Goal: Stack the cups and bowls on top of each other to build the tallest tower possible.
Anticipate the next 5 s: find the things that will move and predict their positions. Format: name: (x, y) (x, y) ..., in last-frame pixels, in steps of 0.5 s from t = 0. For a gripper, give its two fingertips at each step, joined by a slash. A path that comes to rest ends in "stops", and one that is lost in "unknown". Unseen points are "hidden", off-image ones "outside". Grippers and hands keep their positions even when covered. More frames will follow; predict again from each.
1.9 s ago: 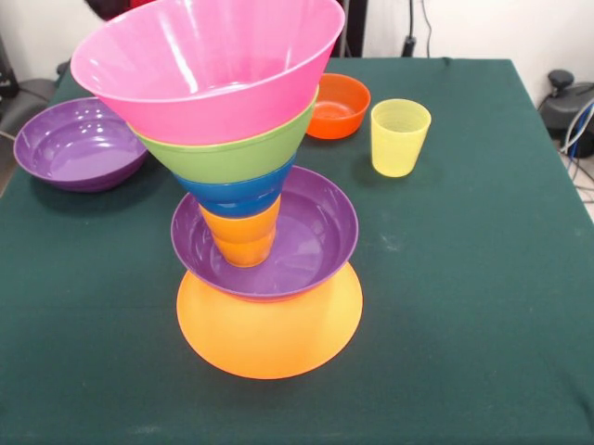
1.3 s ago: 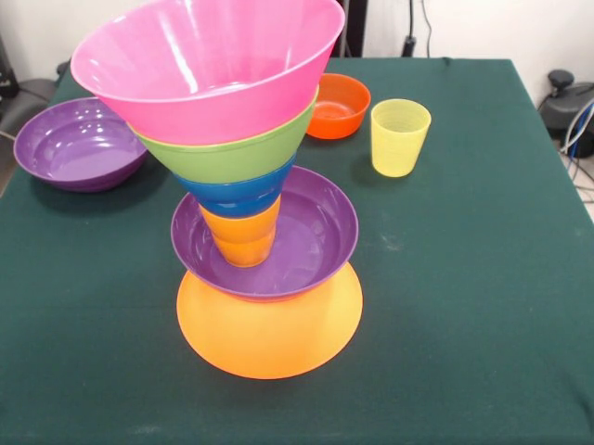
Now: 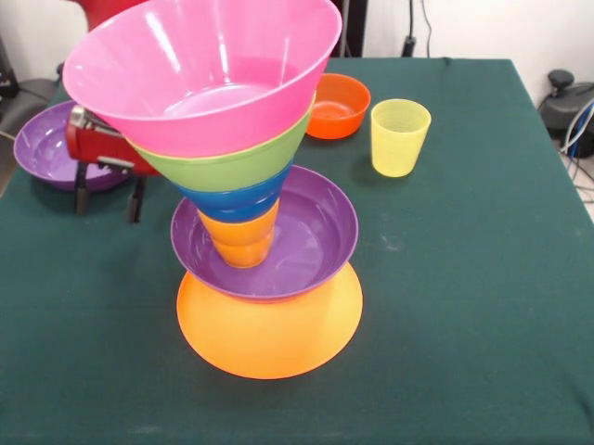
purple bowl: (82, 144) (82, 144) (82, 144) (82, 144) (81, 143) (77, 137) (72, 127) (71, 118) stops
large pink bowl: (202, 70) (194, 76) (190, 74) stops
gripper: (129, 222)/(91, 215) (119, 225)/(81, 218) (125, 214)/(89, 207) (146, 210)/(112, 204) (162, 210)/(130, 206) (154, 192)/(122, 187) (146, 175)/(115, 169) (131, 170)/(101, 164) (125, 174)/(93, 168) (121, 175)/(87, 170) (120, 174)/(87, 169)

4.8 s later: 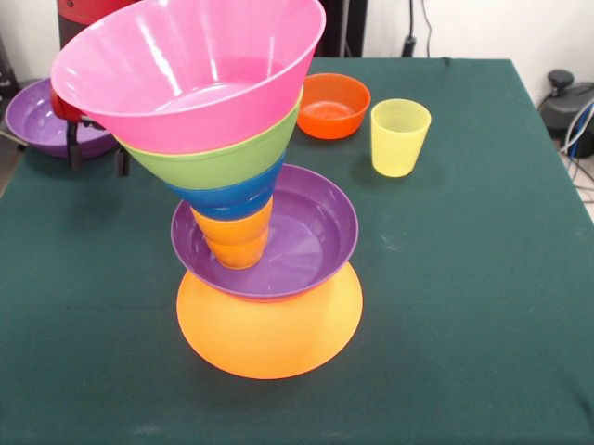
purple bowl: (70, 117) (70, 117) (70, 117) (70, 117) (70, 117) (65, 112) (57, 107) (53, 120) stops
gripper: (119, 175)/(86, 169) (121, 172)/(87, 166) (124, 155)/(90, 150) (126, 143)/(93, 137) (126, 138)/(94, 131) (118, 126)/(87, 120) (131, 131)/(102, 125) (144, 134)/(115, 129) (143, 134)/(115, 128) (143, 134)/(115, 128) (125, 129)/(122, 128)

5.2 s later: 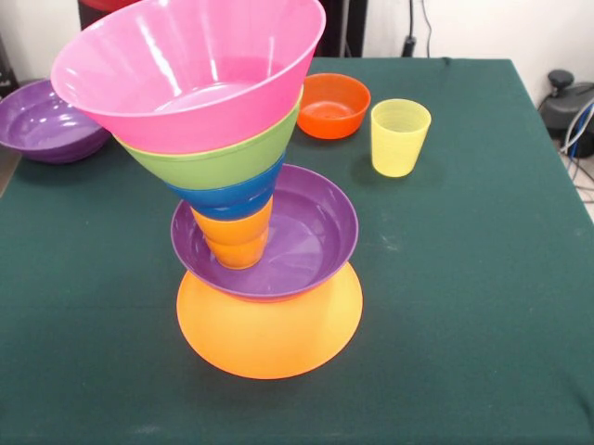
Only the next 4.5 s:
purple bowl: (54, 121) (51, 119) (27, 94) (11, 69) (4, 47) (0, 23) (0, 1) (0, 0) stops
gripper: (123, 128)/(120, 127) (117, 125)/(115, 124) (84, 99)/(84, 99) (74, 73)/(74, 73) (68, 54)/(68, 54) (45, 25)/(45, 25) (20, 4)/(20, 4) outside outside outside

